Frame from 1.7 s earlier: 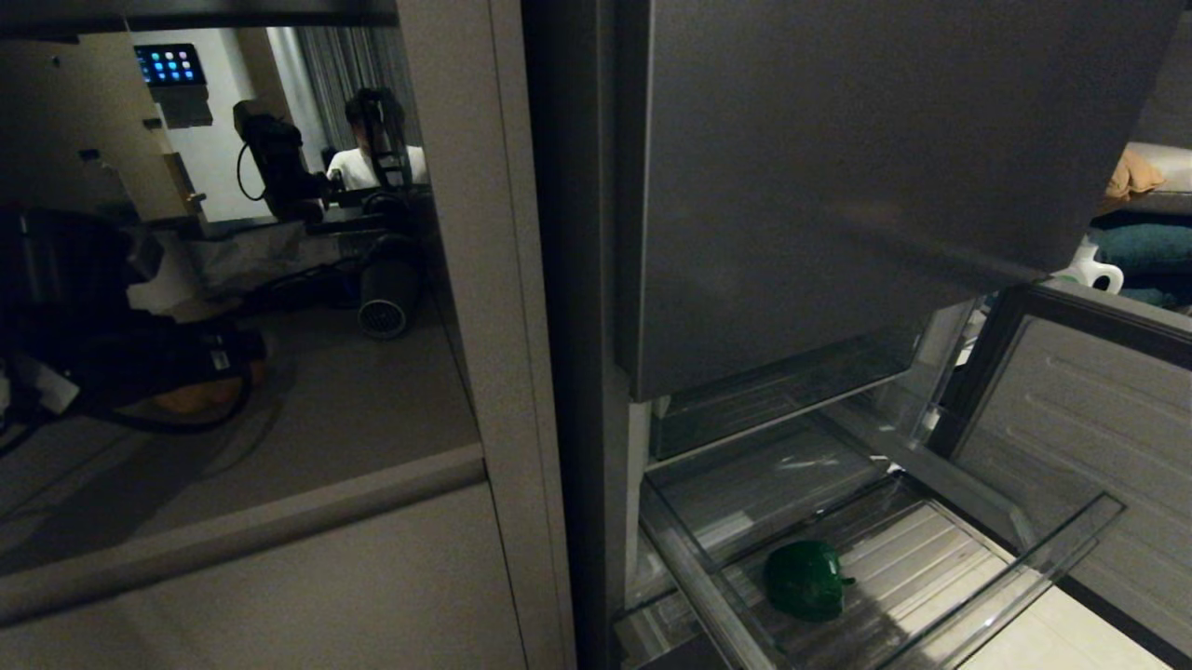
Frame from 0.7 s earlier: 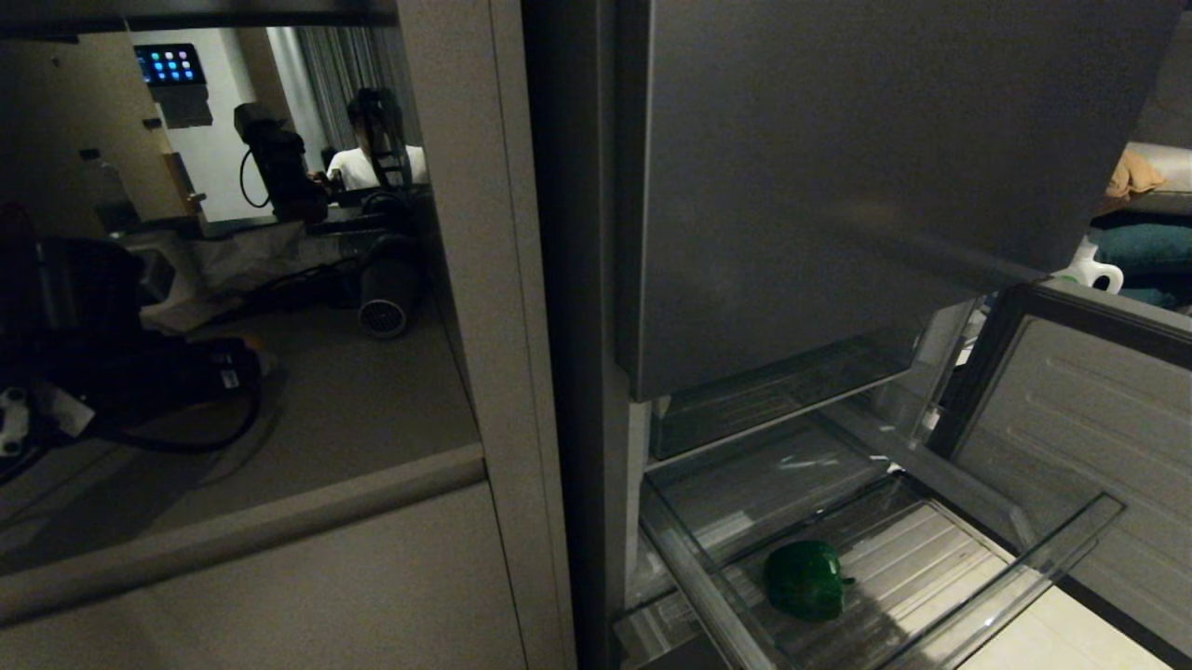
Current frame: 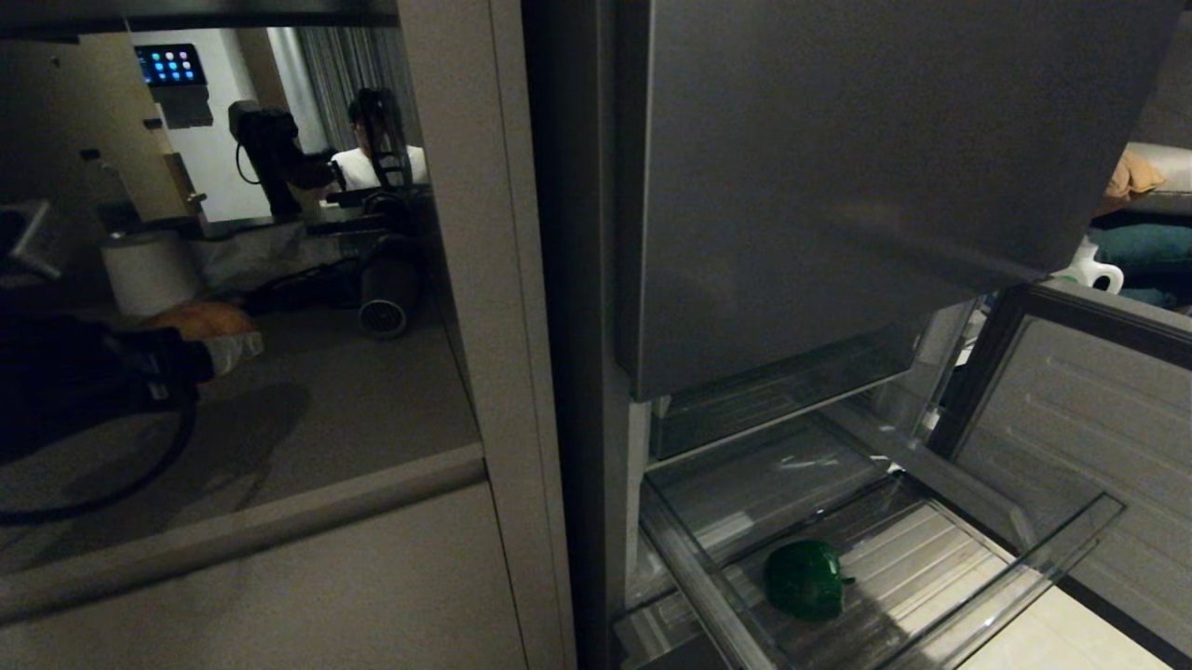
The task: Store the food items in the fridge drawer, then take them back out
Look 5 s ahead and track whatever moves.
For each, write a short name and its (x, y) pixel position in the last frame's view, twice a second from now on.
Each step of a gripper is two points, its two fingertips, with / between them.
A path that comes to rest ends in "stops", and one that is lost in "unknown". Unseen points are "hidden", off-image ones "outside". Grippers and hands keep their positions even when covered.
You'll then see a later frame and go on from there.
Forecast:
brown potato: (192, 339) (262, 457) (447, 466) (620, 475) (708, 510) (754, 508) (804, 511) (845, 509) (858, 537) (847, 617) (816, 641)
left gripper: (212, 318)/(261, 342) (266, 421)/(345, 494) (450, 428)/(525, 504) (623, 436)/(692, 514) (705, 471)/(775, 554) (752, 475)/(819, 549) (800, 477)/(864, 553) (836, 476)/(889, 555) (846, 474)/(894, 558) (837, 479)/(902, 565) (840, 470)/(906, 560)

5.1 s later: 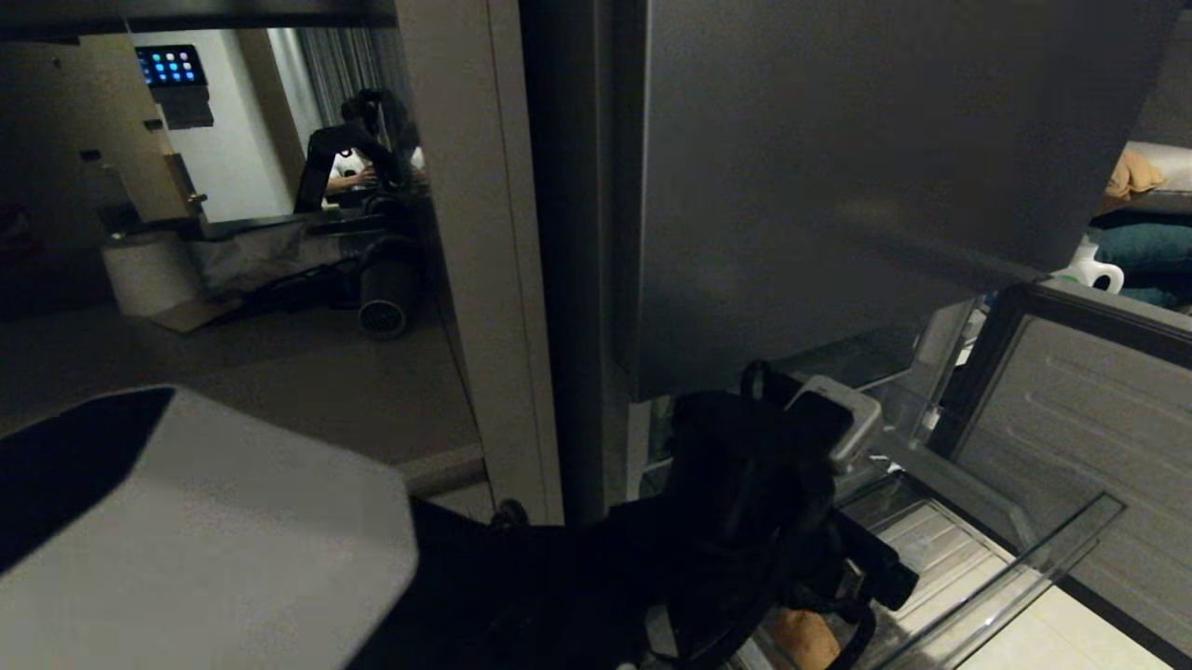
left gripper: (842, 465)/(907, 557) (746, 403)/(781, 428) (604, 351)/(625, 364) (328, 313)/(348, 329) (76, 413)/(95, 430) outside outside outside outside outside outside
right gripper: outside outside outside outside outside outside outside outside (1129, 571)/(1138, 560) (1140, 579)/(1148, 568) (1078, 585)/(1085, 575)

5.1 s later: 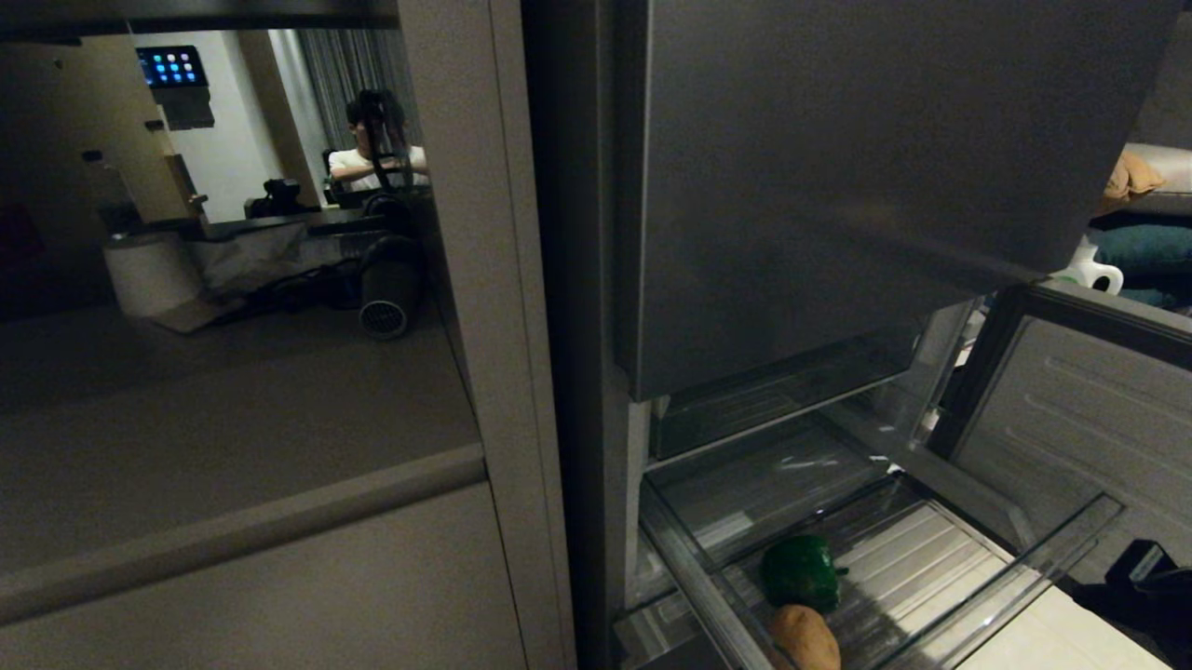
brown potato: (805, 640) (748, 570) (691, 501) (670, 486) stops
green bell pepper: (801, 573) (751, 518) (700, 463) hidden hidden hidden hidden hidden hidden hidden hidden
clear plastic fridge drawer: (862, 555) (819, 514) (775, 473) (762, 458) stops
right gripper: (1056, 586)/(1064, 577) (967, 513)/(974, 503) (877, 439)/(885, 430) (849, 416)/(856, 408) (872, 430)/(879, 421) (1008, 491)/(1017, 482) outside outside outside outside outside

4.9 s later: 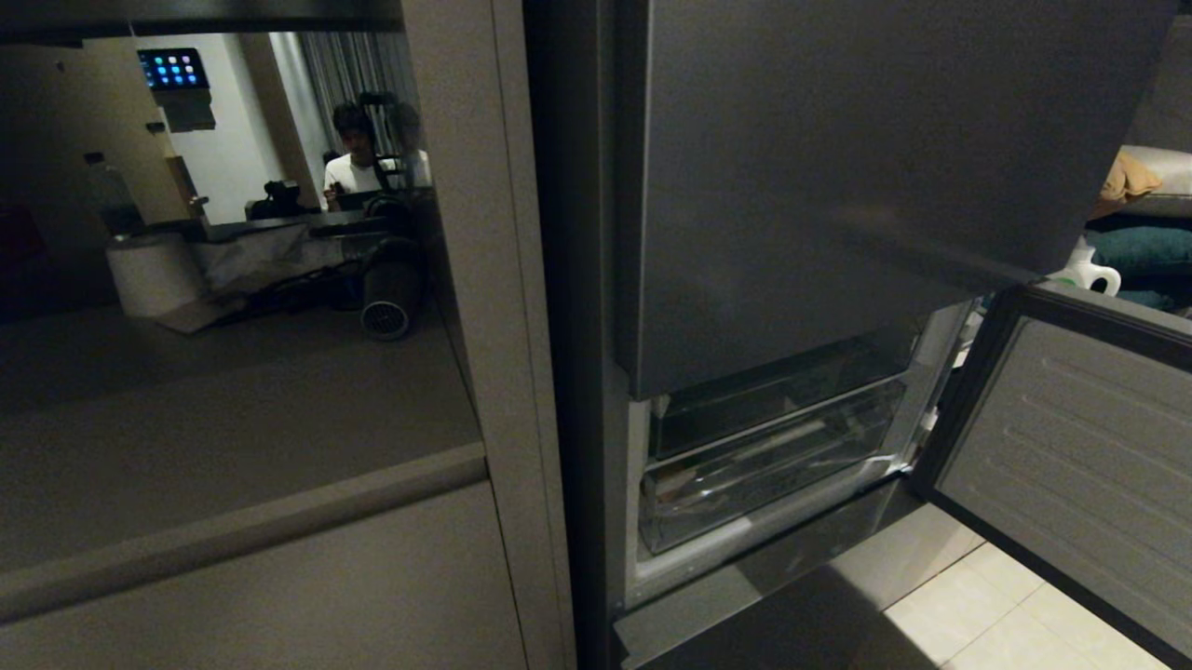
brown potato: (670, 486) (667, 469) (659, 443) (616, 445) (492, 457) (457, 462) stops
clear plastic fridge drawer: (762, 458) (754, 443) (745, 419) (699, 417) (568, 418) (532, 420) stops
gray fridge door: (1103, 465) (1091, 456) (1078, 434) (1047, 421) (957, 388) (932, 381) stops

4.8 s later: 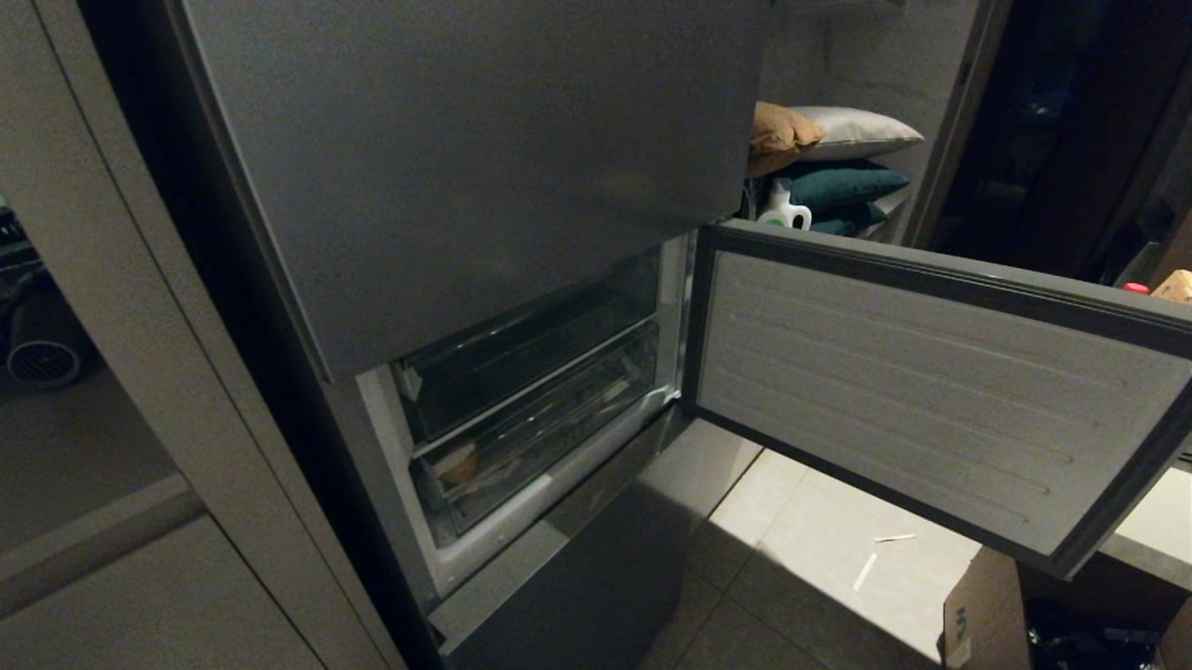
gray fridge door: (931, 381) (931, 381) (930, 384) (929, 389) (927, 411) (910, 452) (868, 480) (808, 488) (745, 493) (680, 470) (615, 446)
right gripper: outside outside outside outside outside outside outside outside (788, 456)/(793, 443) (864, 443)/(871, 431) (940, 431)/(948, 419)

